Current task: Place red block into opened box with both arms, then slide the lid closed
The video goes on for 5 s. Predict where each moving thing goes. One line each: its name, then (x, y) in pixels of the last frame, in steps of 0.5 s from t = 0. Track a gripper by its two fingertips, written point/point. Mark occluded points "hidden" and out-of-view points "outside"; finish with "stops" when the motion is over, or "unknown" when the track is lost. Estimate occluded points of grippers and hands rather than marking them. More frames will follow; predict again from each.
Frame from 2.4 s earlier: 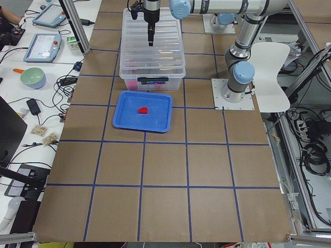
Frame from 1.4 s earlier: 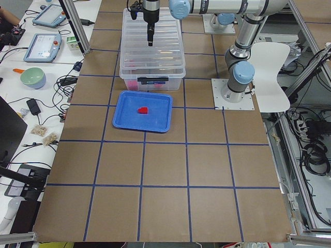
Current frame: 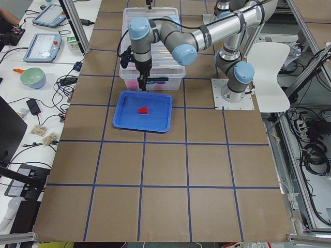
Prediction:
red block: (143, 110) (143, 110) (143, 110) (143, 110) (143, 110) (143, 110) (143, 110) (143, 110) (143, 110) (143, 108) (142, 96)
clear ribbed plastic lid: (152, 40) (152, 39) (152, 38) (152, 36) (152, 34) (152, 32) (152, 31) (152, 29) (152, 26) (152, 24) (152, 22)
robot's left gripper: (144, 91)/(147, 78) (140, 109)/(143, 95) (141, 113)/(143, 99) (142, 114)/(144, 101) (142, 113)/(143, 100) (142, 115)/(142, 102) (141, 114)/(142, 101) (142, 114)/(142, 102) (144, 114)/(143, 105) (144, 112)/(144, 107) (143, 105)/(143, 100)
robot's right gripper: (151, 10)/(152, 4) (150, 12)/(151, 6) (149, 13)/(150, 6) (148, 12)/(149, 6) (148, 10)/(149, 4) (148, 8)/(149, 1) (148, 7)/outside (149, 5)/outside (149, 3)/outside (150, 2)/outside outside

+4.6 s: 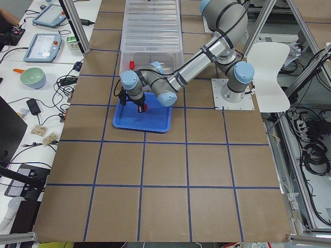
red block: (143, 107) (142, 93) (142, 77) (144, 60) (145, 55) (147, 59) (150, 65) (153, 70) hidden hidden hidden
robot's left gripper: (144, 111)/(144, 106) (143, 102)/(143, 97) (143, 78)/(143, 72) (144, 62)/(145, 58) (145, 59)/(145, 55) (150, 60)/(150, 56) (153, 71)/(154, 67) (155, 75)/(156, 71) (154, 77)/(155, 73) stops
robot's right gripper: (150, 1)/outside outside outside outside outside outside outside outside outside stops

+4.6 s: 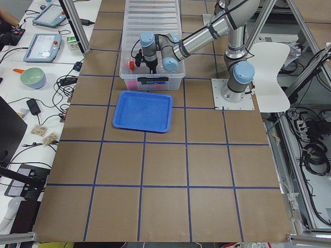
clear ribbed plastic lid: (152, 21) (152, 21) (152, 21) (152, 21) (152, 21) (152, 21) (152, 21) (152, 21) (152, 23) (152, 25) (152, 29)
robot's left gripper: (155, 79)/(155, 74) (152, 78)/(153, 71) (146, 68)/(148, 58) (150, 53)/(152, 43) (153, 47)/(155, 37) (152, 44)/(155, 34) stops
robot's right gripper: outside outside outside outside outside outside outside outside outside outside (152, 2)/outside

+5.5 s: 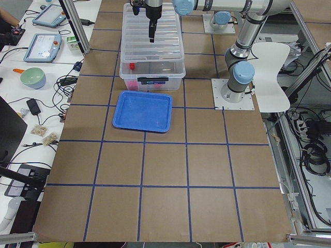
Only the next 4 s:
clear ribbed plastic lid: (152, 32) (152, 35) (152, 36) (152, 37) stops
robot's right gripper: (152, 5)/outside (151, 7)/(153, 1) (151, 9)/(153, 3) (151, 9)/(153, 3) (152, 0)/outside outside outside stops

